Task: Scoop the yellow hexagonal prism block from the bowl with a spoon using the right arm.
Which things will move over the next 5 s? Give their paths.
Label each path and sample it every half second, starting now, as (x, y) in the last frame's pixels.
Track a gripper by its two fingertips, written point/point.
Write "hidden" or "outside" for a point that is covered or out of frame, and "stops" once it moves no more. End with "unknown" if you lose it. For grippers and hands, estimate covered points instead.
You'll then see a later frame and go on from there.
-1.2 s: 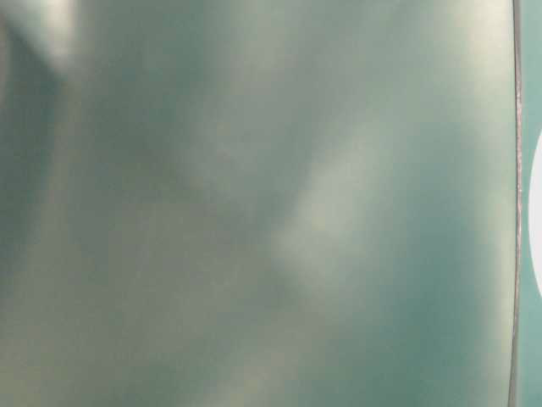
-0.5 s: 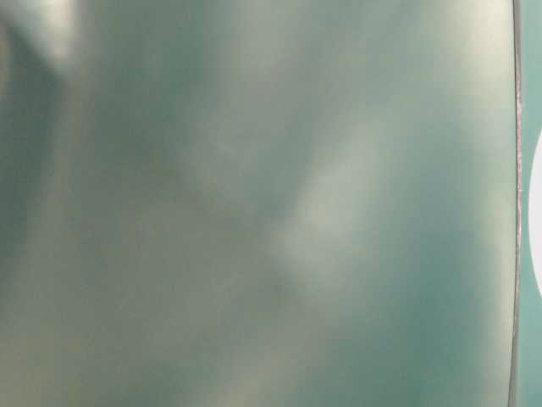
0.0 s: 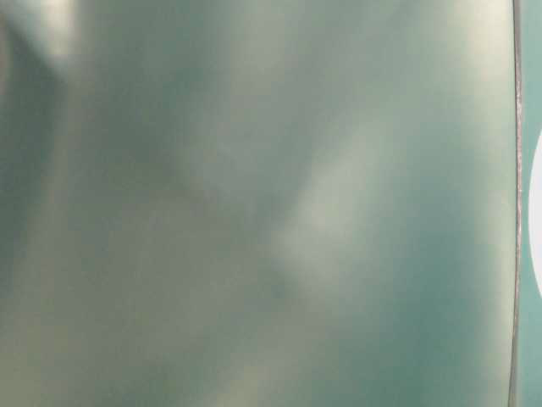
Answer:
red spoon: hidden hidden hidden hidden hidden hidden hidden hidden hidden (519, 48) (507, 100)
robot's right gripper: outside outside outside outside outside outside outside outside outside (483, 22)/(476, 42) (497, 81)/(490, 84)

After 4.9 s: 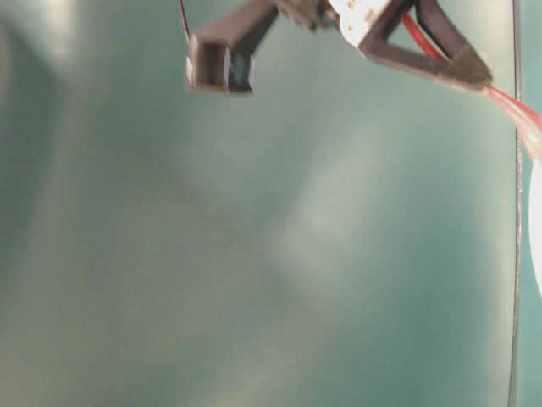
red spoon: (500, 100) (527, 103) (537, 109) (539, 136) (536, 176) (530, 201) (520, 216) (462, 220) (332, 203) (303, 184) (281, 168)
yellow hexagonal prism block: hidden hidden hidden hidden hidden hidden hidden (489, 299) (333, 260) (305, 233) (282, 212)
robot's right gripper: (484, 77)/(478, 81) (532, 96)/(520, 99) outside outside outside/(531, 190) (533, 211)/(520, 202) (506, 216)/(496, 206) (457, 213)/(452, 203) (277, 148)/(293, 147) (253, 121)/(272, 123) (252, 121)/(271, 124)

